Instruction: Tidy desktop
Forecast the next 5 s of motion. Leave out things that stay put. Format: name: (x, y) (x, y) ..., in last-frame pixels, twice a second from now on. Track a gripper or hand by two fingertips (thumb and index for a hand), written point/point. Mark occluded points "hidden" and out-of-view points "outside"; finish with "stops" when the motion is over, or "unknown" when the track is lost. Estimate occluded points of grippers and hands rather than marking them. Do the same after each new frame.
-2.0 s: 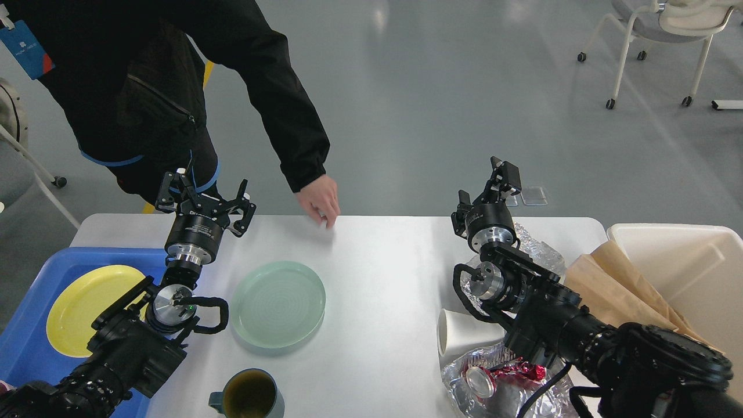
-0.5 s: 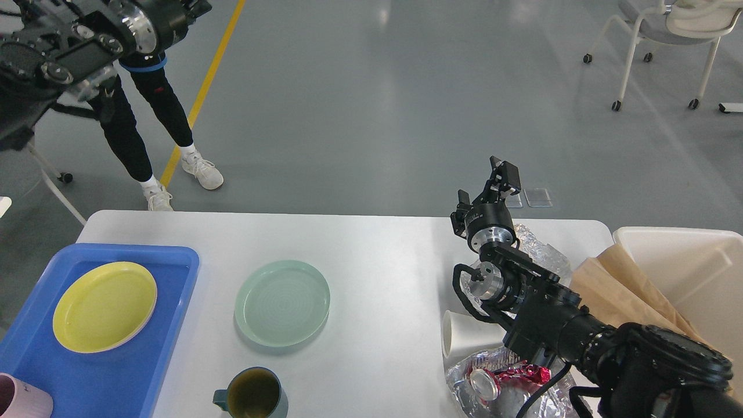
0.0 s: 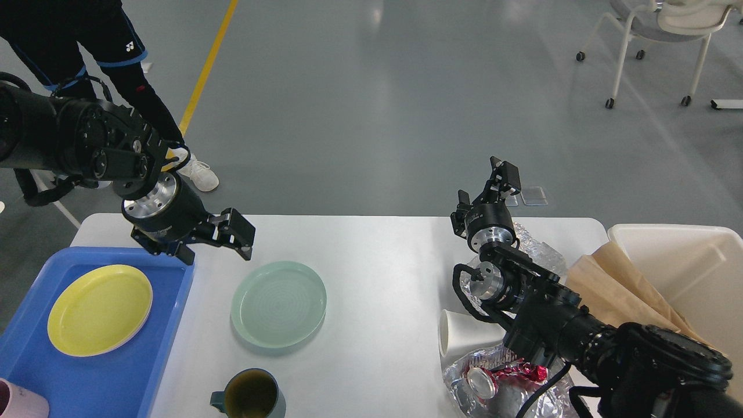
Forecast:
dark teal mug: (251, 396) (251, 396) (251, 396) (251, 396) (251, 396) (251, 396) (252, 399) (253, 404) (248, 411) stops
robot's left gripper: (250, 237)/(199, 239) (279, 187)/(222, 182) (278, 210)/(221, 206) (262, 222)/(206, 223) (243, 265)/(187, 273) (236, 359)/(182, 352) (267, 378)/(219, 367) (269, 384)/(222, 370) (254, 390)/(207, 372) (263, 392)/(216, 373) (254, 414)/(208, 392)

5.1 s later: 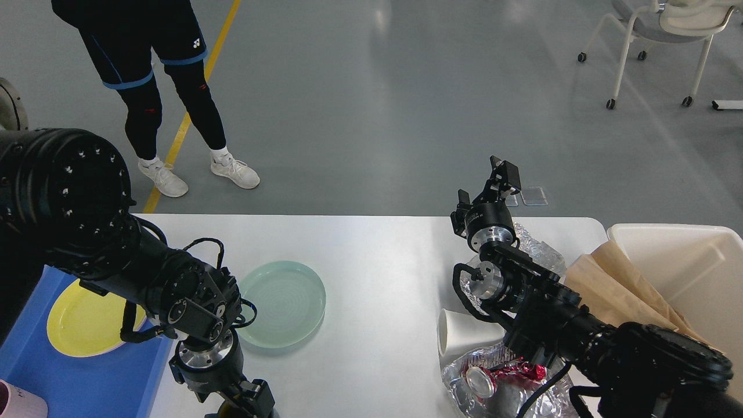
dark teal mug: (244, 415) (244, 415) (241, 373) (235, 327) (195, 244) (88, 384) (81, 397) (92, 395) stops
robot's left gripper: (253, 417)/(207, 395) (241, 404)/(237, 402) (229, 411)/(229, 411) (216, 307)/(216, 307) (162, 246)/(162, 246) (64, 373)/(64, 373) (60, 397)/(46, 395) (84, 383)/(21, 378) (146, 199)/(84, 207) (202, 311)/(151, 311) (235, 317)/(191, 325)

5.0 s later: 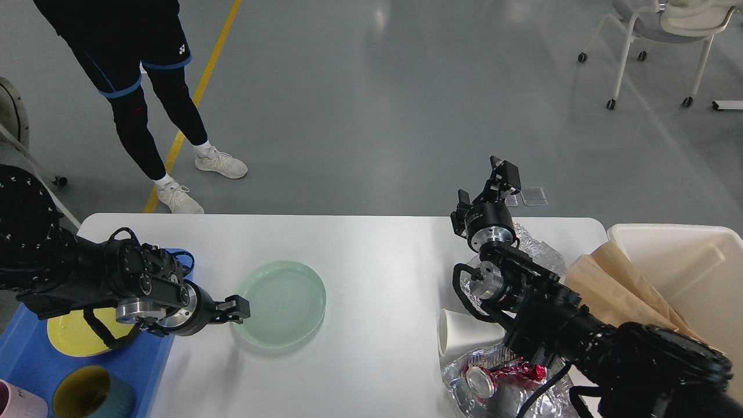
pale green plate: (279, 305) (276, 307) (274, 310) (271, 312) (262, 318) (217, 270) (174, 234) (126, 283) (98, 294) (98, 310) (98, 310)
robot's left gripper: (235, 317)/(192, 326) (238, 329)/(204, 336) (236, 329)/(218, 333) (232, 335)/(225, 337) (223, 333)/(223, 333) (189, 295)/(189, 295) (100, 224)/(100, 224) (61, 290)/(61, 290) (23, 292)/(21, 292) (50, 299)/outside (117, 199)/(83, 235)

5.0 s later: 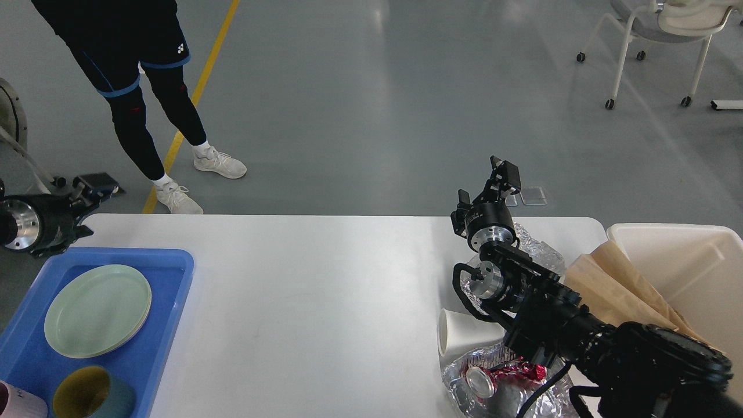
robot's left gripper: (116, 204)/(82, 239) (186, 87)/(192, 135) (202, 97)/(235, 134) (197, 144)/(234, 173) (201, 156)/(239, 184) stops
robot's right gripper: (491, 154)/(462, 185) (491, 155)/(462, 186) (491, 155)/(462, 186) (491, 154)/(462, 185) (491, 155)/(462, 186) (491, 153)/(462, 184) (579, 12)/(546, 56) (449, 46)/(477, 76) (430, 252)/(485, 254) (552, 262)/(612, 255) (600, 308)/(656, 303)

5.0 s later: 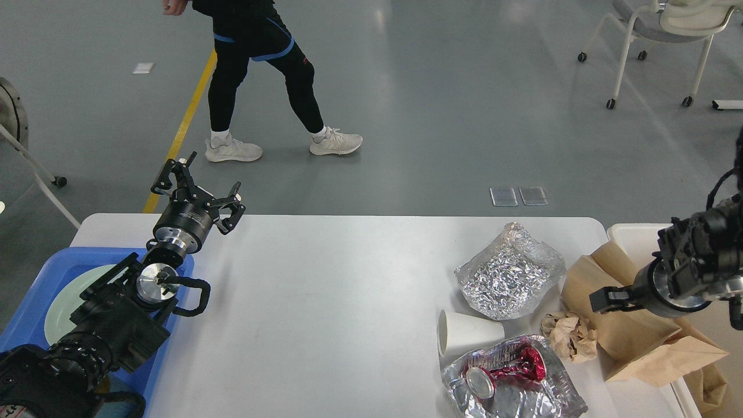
brown paper bag: (639, 315) (642, 315) (644, 320) (669, 257) (660, 219) (726, 247) (719, 350) (692, 359) stops
human hand: (182, 10)/(175, 14) outside outside (502, 13)/(492, 13) (611, 33)/(600, 31) (709, 46)/(702, 48) outside outside outside outside outside
robot's right gripper: (600, 309)/(656, 304) (622, 334)/(636, 334) (634, 339)/(634, 339) (678, 258)/(678, 258) (616, 194)/(616, 194) outside outside (656, 117)/(710, 136) (469, 268)/(526, 273) (548, 317)/(598, 324) (560, 340)/(560, 340)

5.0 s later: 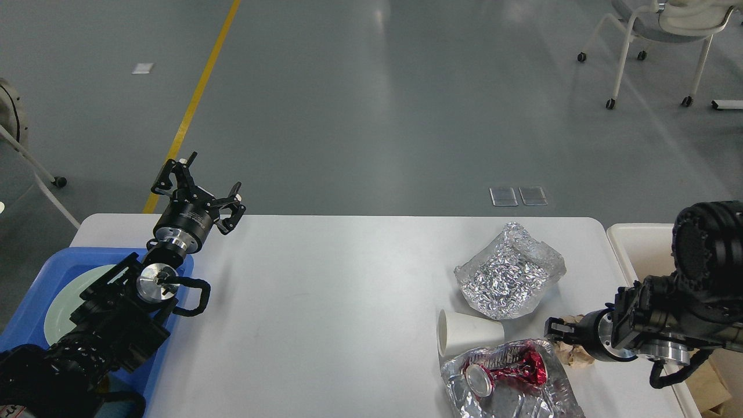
crumpled brown paper ball: (574, 340) (566, 264) (530, 227) (680, 277) (737, 331) hidden hidden hidden hidden hidden hidden
robot's right gripper: (561, 340)/(561, 340) (566, 279)/(566, 279) (457, 222)/(457, 222) (713, 252)/(713, 252) (727, 298)/outside (645, 196)/(696, 221) (492, 240)/(552, 248) (571, 388)/(625, 413) (544, 387)/(591, 407) (565, 410)/(565, 410) (569, 405)/(569, 405)

